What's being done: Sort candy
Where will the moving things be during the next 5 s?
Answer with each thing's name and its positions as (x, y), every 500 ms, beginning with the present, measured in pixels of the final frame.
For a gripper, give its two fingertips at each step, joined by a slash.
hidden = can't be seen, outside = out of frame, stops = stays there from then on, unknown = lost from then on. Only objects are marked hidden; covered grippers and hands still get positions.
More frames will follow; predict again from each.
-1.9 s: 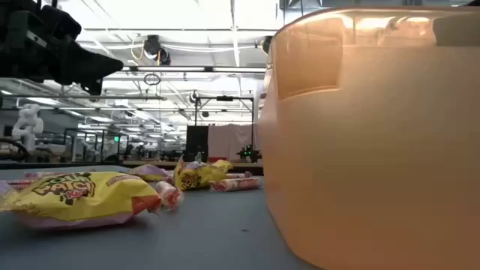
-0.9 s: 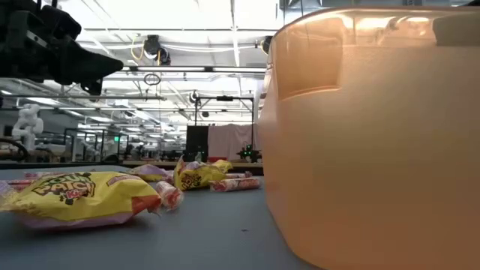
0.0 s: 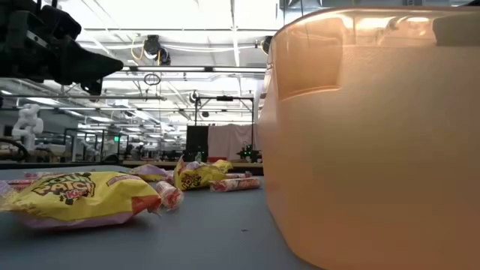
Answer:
robot's left gripper: (120, 67)/(120, 67) (120, 67)/(120, 67) (120, 67)/(120, 67) (120, 67)/(120, 67) (120, 67)/(120, 67) (120, 67)/(120, 67) (121, 63)/(120, 63) (120, 31)/(120, 31) outside (153, 7)/(153, 7) (170, 21)/(170, 21)
robot's right gripper: (394, 69)/(394, 69) (394, 69)/(394, 69) (394, 69)/(394, 69) (394, 69)/(394, 69) (394, 69)/(394, 69) (394, 69)/(394, 69) (394, 69)/(394, 69) (394, 69)/(394, 69) (394, 69)/(394, 69) (391, 66)/(391, 66) (394, 18)/(394, 18)

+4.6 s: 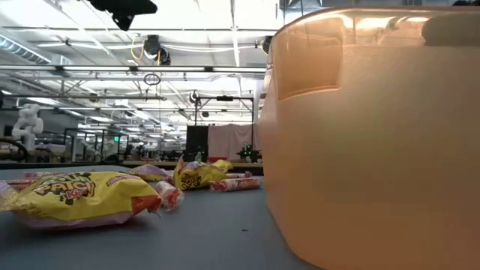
Smarties candy roll: (45, 175) (45, 175) (45, 175) (45, 175) (45, 175) (45, 175) hidden hidden hidden hidden (188, 10)
robot's left gripper: (158, 11)/(158, 10) (171, 24)/(171, 24) (180, 46)/(179, 45) (167, 97)/(166, 89) (97, 129)/(95, 127) (61, 157)/(55, 159) (58, 178)/(52, 180) (56, 181)/(53, 183) (70, 168)/(68, 169) (142, 84)/(141, 84) outside
robot's right gripper: (390, 61)/(390, 61) (391, 10)/(391, 10) (359, 12)/(359, 12) (354, 26)/(354, 26) (354, 32)/(354, 32) (345, 49)/(345, 49) (339, 57)/(339, 57) (339, 57)/(339, 57) (336, 50)/(336, 50) (316, 27)/(316, 27) (265, 15)/(265, 23)

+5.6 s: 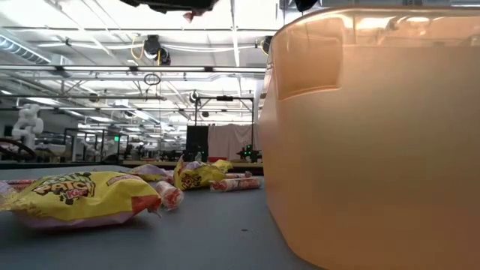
Smarties candy roll: (199, 7) (204, 4) (208, 2) (210, 1) (214, 0) hidden hidden hidden hidden hidden hidden
robot's left gripper: (212, 4)/(210, 2) outside outside outside outside outside stops

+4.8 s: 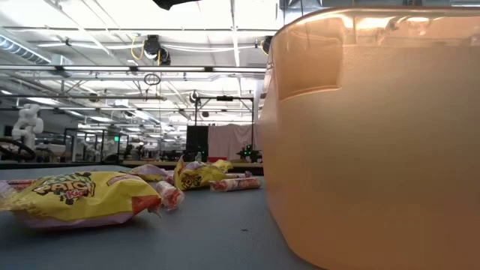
robot's left gripper: outside outside outside outside outside outside outside (227, 3)/outside (231, 19)/(231, 2) stops
robot's right gripper: outside outside outside outside outside outside (442, 4)/(436, 11) (416, 14)/(412, 20) outside (463, 15)/(453, 26) outside/(473, 87)

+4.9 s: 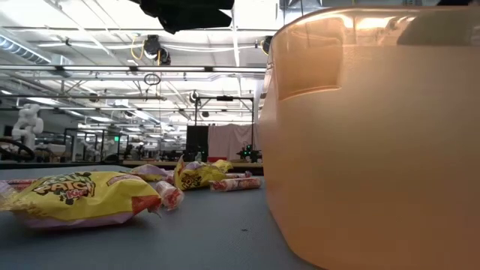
yellow Sour Patch Kids packet: (199, 175) (199, 175) (199, 175) (199, 175) (199, 175) (199, 175) (190, 175) (182, 175) (179, 175) (174, 173) (163, 169)
robot's left gripper: (230, 20)/(231, 2) (229, 21)/(231, 2) (215, 39)/(216, 14) (186, 84)/(186, 64) (185, 141)/(198, 140) (181, 174)/(197, 176) (171, 169)/(184, 171) (164, 170)/(172, 174) (173, 160)/(179, 161) (159, 166)/(164, 171) (152, 181)/(155, 186)
robot's right gripper: outside/(473, 83) outside/(475, 88) outside/(465, 105) outside/(398, 16) outside/(373, 15) outside/(371, 10) stops

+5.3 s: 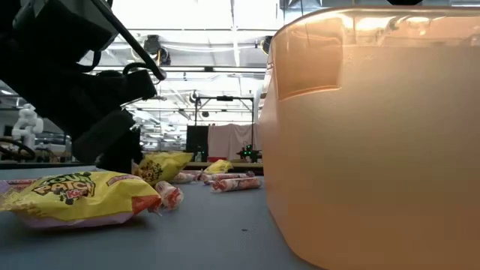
Smarties candy roll: hidden hidden (194, 119) (209, 42) (215, 13) (209, 4) (207, 4) (206, 5) hidden hidden hidden
yellow Sour Patch Kids packet: (161, 168) (166, 171) (173, 176) stops
robot's left gripper: (153, 184)/(155, 188) (157, 181)/(159, 183) (185, 126)/(186, 126) (202, 33)/(202, 30) (206, 2)/outside (207, 2)/outside (206, 2)/outside (208, 8)/outside (208, 10)/outside (175, 26)/outside (130, 27)/outside
robot's right gripper: outside/(372, 10) outside/(372, 10) outside/(354, 11) outside (250, 2)/(247, 10) (226, 19)/(226, 24) (221, 15)/(222, 19) (222, 15)/(222, 18) outside outside outside

